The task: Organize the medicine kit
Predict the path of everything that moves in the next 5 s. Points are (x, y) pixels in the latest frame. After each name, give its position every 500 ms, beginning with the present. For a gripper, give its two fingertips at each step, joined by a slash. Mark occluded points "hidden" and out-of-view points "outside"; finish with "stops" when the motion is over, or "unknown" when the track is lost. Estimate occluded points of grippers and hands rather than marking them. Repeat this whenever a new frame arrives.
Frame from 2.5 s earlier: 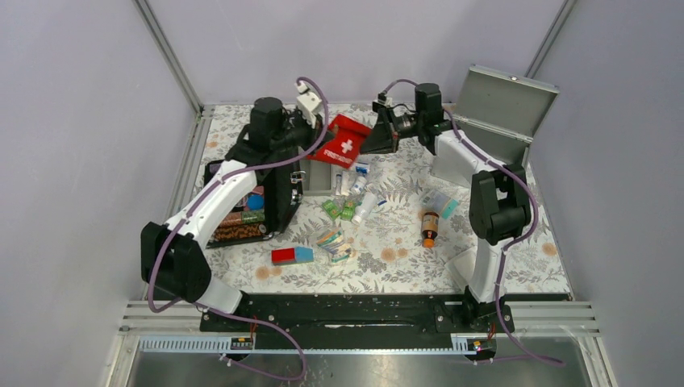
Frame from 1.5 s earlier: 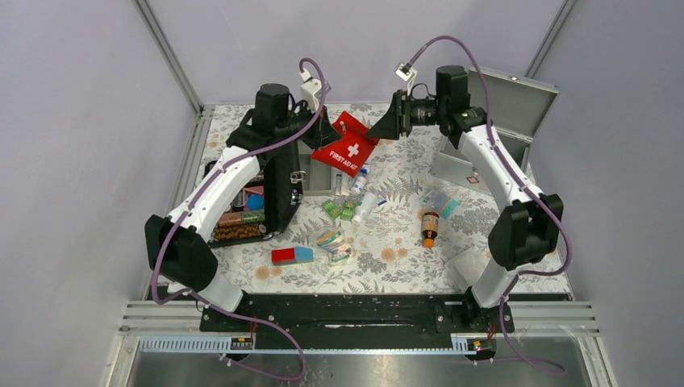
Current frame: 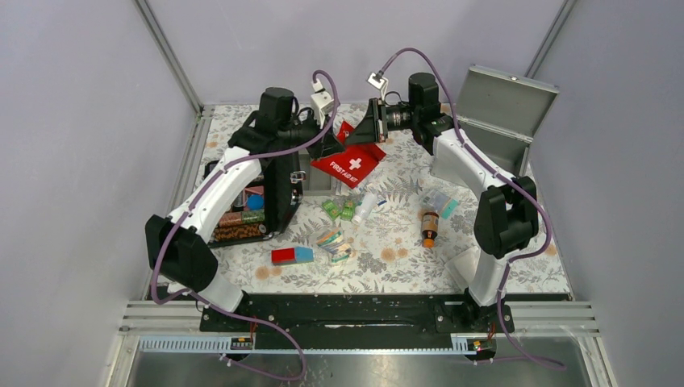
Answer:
red first aid pouch: (351, 157) (343, 150) (336, 143) (329, 136) (341, 148) (352, 160) (374, 167) (454, 139) (486, 147) (481, 153) (479, 157)
robot's left gripper: (346, 148)/(346, 148) (339, 141)/(339, 141) (328, 135)/(328, 135) (320, 127)/(320, 127) (336, 151)/(336, 151) (339, 155)/(339, 155) (333, 135)/(344, 155) (333, 133)/(345, 150) (332, 137)/(344, 153) stops
robot's right gripper: (344, 143)/(344, 143) (350, 158)/(350, 158) (365, 168)/(365, 168) (373, 168)/(378, 162) (370, 158)/(373, 137) (358, 165)/(358, 159) (385, 161)/(385, 161) (481, 122)/(481, 122) (496, 139)/(496, 139) (484, 153)/(484, 153) (487, 161)/(487, 161)

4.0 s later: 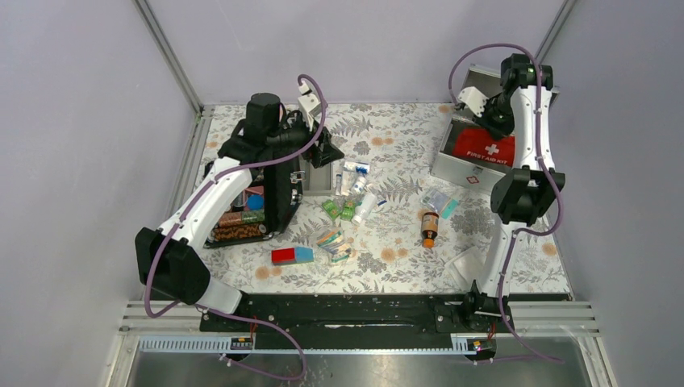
robot's left gripper: (332, 137)/(344, 153) (330, 141)/(342, 158) (328, 139)/(339, 156) (327, 138)/(339, 156) (326, 140)/(338, 158) (325, 139)/(338, 156) (323, 143)/(337, 156) (306, 100)/(327, 117) (303, 99)/(326, 111) (295, 99)/(319, 112) (295, 99)/(319, 112)
robot's right gripper: (496, 139)/(496, 139) (484, 154)/(484, 154) (487, 161)/(487, 161) (491, 160)/(491, 160) (489, 155)/(496, 146) (492, 135)/(503, 125) (433, 139)/(443, 134) (427, 210)/(437, 204) (419, 226)/(441, 227) stops

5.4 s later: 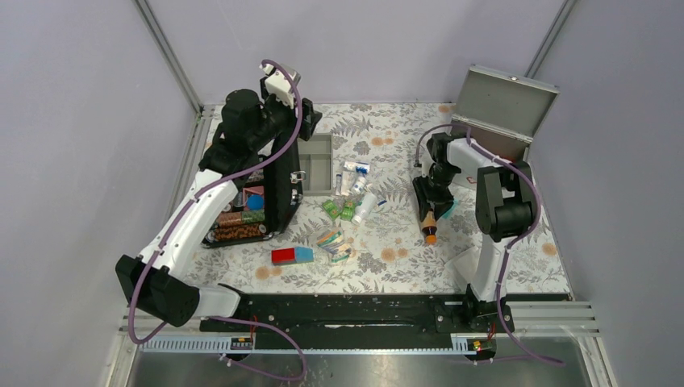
brown bottle with orange cap: (429, 224) (430, 217) (456, 147) (459, 132) (457, 141) (455, 147) (453, 149) stops
robot's left gripper: (297, 100)/(320, 112) (299, 99)/(323, 111) (300, 100)/(324, 112) (300, 101)/(323, 113) (297, 105)/(320, 120) (296, 104)/(320, 119) (297, 105)/(321, 119) (301, 117)/(323, 129) (301, 122)/(323, 132) (292, 117)/(316, 129) (290, 115)/(316, 129)
robot's right gripper: (422, 221)/(434, 220) (423, 212)/(434, 211) (443, 141)/(456, 140) (455, 120)/(467, 122) (452, 136)/(464, 138) (446, 149)/(457, 152) (444, 150)/(458, 154) (448, 132)/(465, 135) (382, 173)/(402, 177) (369, 187)/(392, 191) (356, 199)/(377, 202)

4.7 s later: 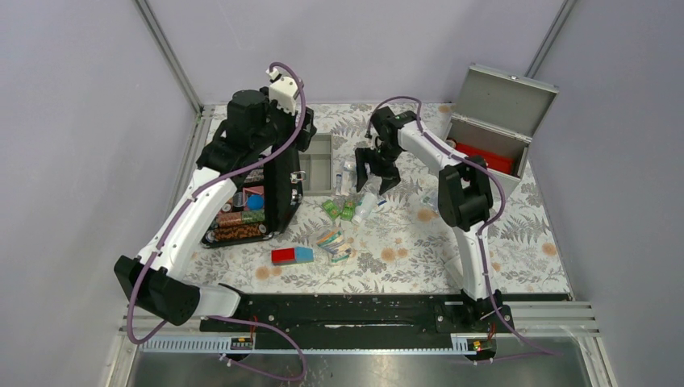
white plastic bottle: (364, 207) (364, 207) (369, 207) (387, 206) (405, 204) (415, 202) (411, 181) (461, 132) (469, 143) hidden hidden
robot's left gripper: (290, 116)/(315, 128) (290, 115)/(316, 129) (291, 114)/(317, 127) (295, 107)/(322, 120) (293, 106)/(320, 120) (296, 111)/(322, 124) (301, 113)/(327, 126) (306, 107)/(332, 120) (298, 109)/(323, 124) stops
robot's right gripper: (359, 191)/(380, 193) (355, 203)/(374, 206) (362, 200)/(374, 201) (387, 200)/(398, 199) (402, 198)/(416, 195) (407, 204)/(420, 202) (403, 183)/(415, 182) (452, 126)/(466, 127) (462, 141)/(476, 144) (459, 147)/(472, 150) (454, 150)/(471, 154)

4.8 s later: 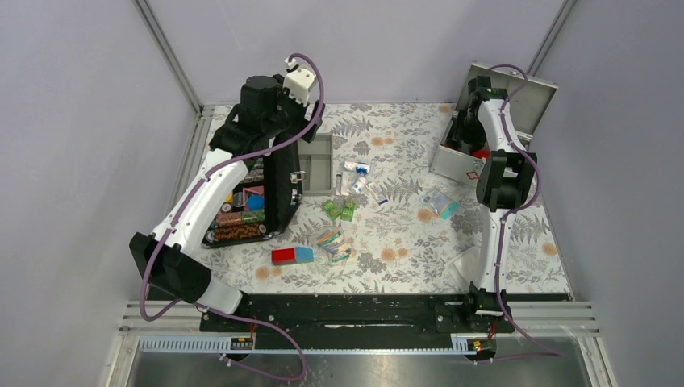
white gauze packet: (468, 265) (468, 265) (468, 265) (468, 265) (469, 266) (470, 266) (470, 266) (469, 267) (466, 269) (459, 261) (400, 167)
robot's left gripper: (295, 105)/(321, 121) (299, 105)/(323, 121) (304, 108)/(328, 122) (307, 107)/(332, 121) (307, 106)/(331, 120) (307, 106)/(331, 120) (310, 107)/(334, 122) (317, 109)/(339, 125) (315, 110)/(337, 126) (313, 108)/(336, 125) (326, 106)/(346, 125)
robot's right gripper: (456, 149)/(470, 152) (454, 147)/(473, 152) (451, 151)/(471, 151) (481, 266)/(488, 251) (480, 255)/(484, 245) (480, 255)/(483, 250) (463, 205)/(463, 205) (464, 260)/(464, 246) (465, 260)/(461, 250) (466, 263)/(466, 263) (409, 154)/(409, 154)

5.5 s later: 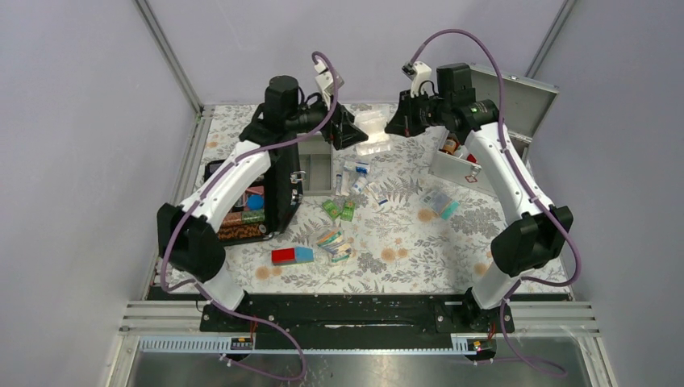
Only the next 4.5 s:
white gauze packet: (371, 132) (367, 128) (367, 126) (402, 132) hidden hidden hidden hidden hidden hidden
robot's left gripper: (356, 119)/(367, 134) (368, 126)/(369, 127) (370, 121)/(370, 122) (359, 114)/(361, 120) (342, 115)/(349, 123) (337, 120)/(345, 129) (328, 122)/(337, 131) stops
robot's right gripper: (386, 130)/(386, 130) (372, 130)/(380, 126) (364, 131)/(367, 128) (396, 134)/(398, 134) (485, 148)/(487, 146) (496, 144)/(497, 142) (498, 149)/(501, 142) (496, 157)/(500, 149) (499, 160)/(501, 157) (494, 168)/(500, 159)

